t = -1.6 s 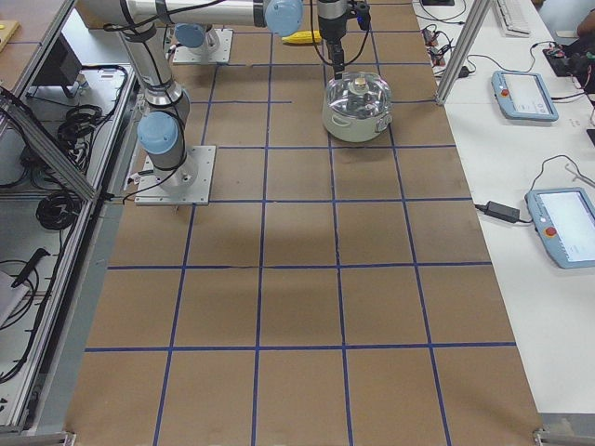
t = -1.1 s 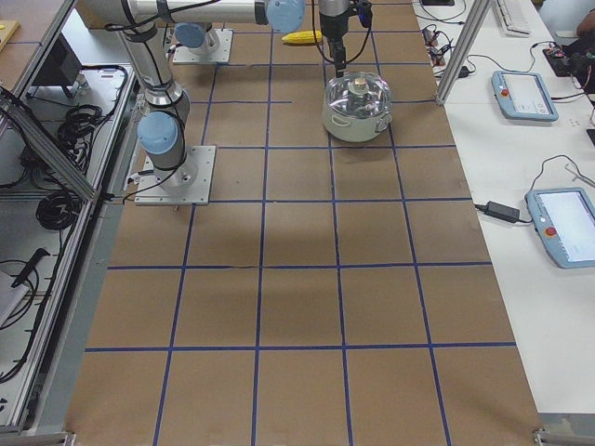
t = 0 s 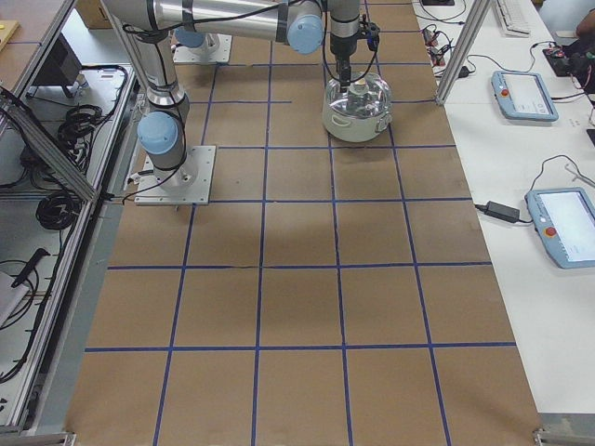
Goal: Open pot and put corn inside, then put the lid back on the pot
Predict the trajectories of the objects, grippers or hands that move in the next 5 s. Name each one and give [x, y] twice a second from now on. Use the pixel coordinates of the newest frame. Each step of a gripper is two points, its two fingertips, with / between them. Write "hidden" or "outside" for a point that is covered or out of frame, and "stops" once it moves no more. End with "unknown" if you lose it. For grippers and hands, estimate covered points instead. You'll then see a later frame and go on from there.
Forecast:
glass pot lid: [358, 93] [358, 93] [358, 93] [358, 93] [358, 93] [358, 93] [358, 91] [359, 89] [350, 79] [342, 78] [337, 86]
robot's left gripper: outside outside outside outside outside outside outside outside outside outside/[313, 6] [310, 8]/[309, 19]
robot's right gripper: [340, 73]/[343, 92] [341, 75]/[345, 94] [353, 77]/[356, 95] [356, 70]/[360, 87] [360, 73]/[365, 89] [362, 75]/[367, 91] [362, 80]/[365, 90] [363, 74]/[365, 83] [359, 60]/[362, 69] [341, 65]/[345, 75] [335, 78]/[338, 88]

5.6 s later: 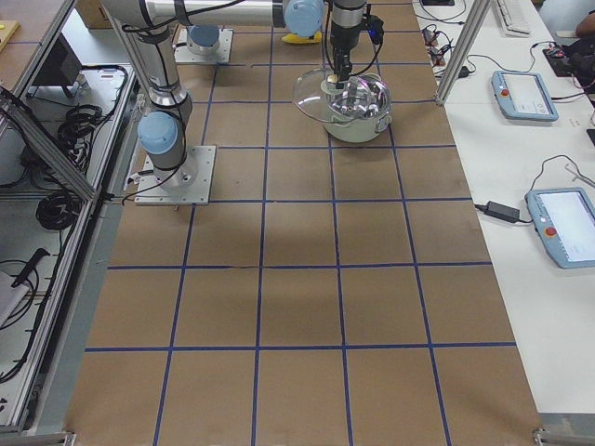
glass pot lid: [330, 96] [332, 95] [334, 95] [337, 98] [342, 105] [342, 113] [342, 122] [341, 130] [342, 116] [344, 100] [352, 91]
yellow corn cob: [302, 38] [303, 36] [304, 34] [309, 34] [317, 35] [330, 55] [344, 77] [357, 99] [359, 104] stops
robot's left gripper: [312, 26]/[311, 36] [312, 35]/[312, 42] [311, 34]/[311, 37] [322, 30]/[322, 33] [338, 34]/[339, 37] [359, 56]/[360, 59] [373, 77]/[374, 80] [370, 80]/[371, 88] [369, 65]/[371, 78] [359, 26]/[359, 38] outside
robot's right gripper: [337, 78]/[340, 88] [339, 79]/[341, 88] [340, 78]/[343, 88] [345, 80]/[348, 90] [347, 88]/[350, 98] [349, 110]/[351, 121] [349, 113]/[350, 124] [348, 114]/[350, 124] [349, 111]/[350, 121] [349, 84]/[351, 93] [358, 70]/[361, 79]

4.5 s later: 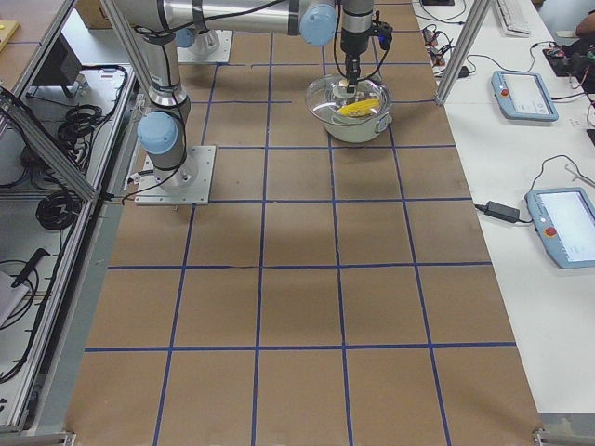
glass pot lid: [344, 99] [353, 90] [358, 85] [358, 87] [359, 89] stops
robot's left gripper: [358, 25]/[358, 38] outside outside outside outside stops
robot's right gripper: [349, 83]/[351, 92] [358, 70]/[361, 79] [362, 70]/[366, 78] [362, 75]/[367, 83] [361, 77]/[366, 85] [362, 79]/[367, 87] [362, 79]/[367, 87] [362, 80]/[367, 89] [361, 77]/[369, 90] [364, 72]/[374, 87] [368, 76]/[378, 92]

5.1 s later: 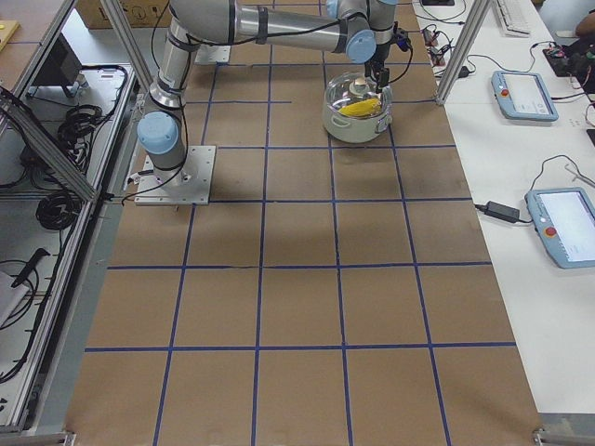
robot's right gripper: [368, 77]/[378, 92] [366, 81]/[376, 96] [367, 82]/[377, 97] [372, 75]/[383, 91] [370, 77]/[380, 92] [370, 79]/[380, 93] [371, 80]/[381, 94] [367, 84]/[377, 99] [372, 79]/[382, 95] [371, 69]/[381, 84] [348, 71]/[356, 88]

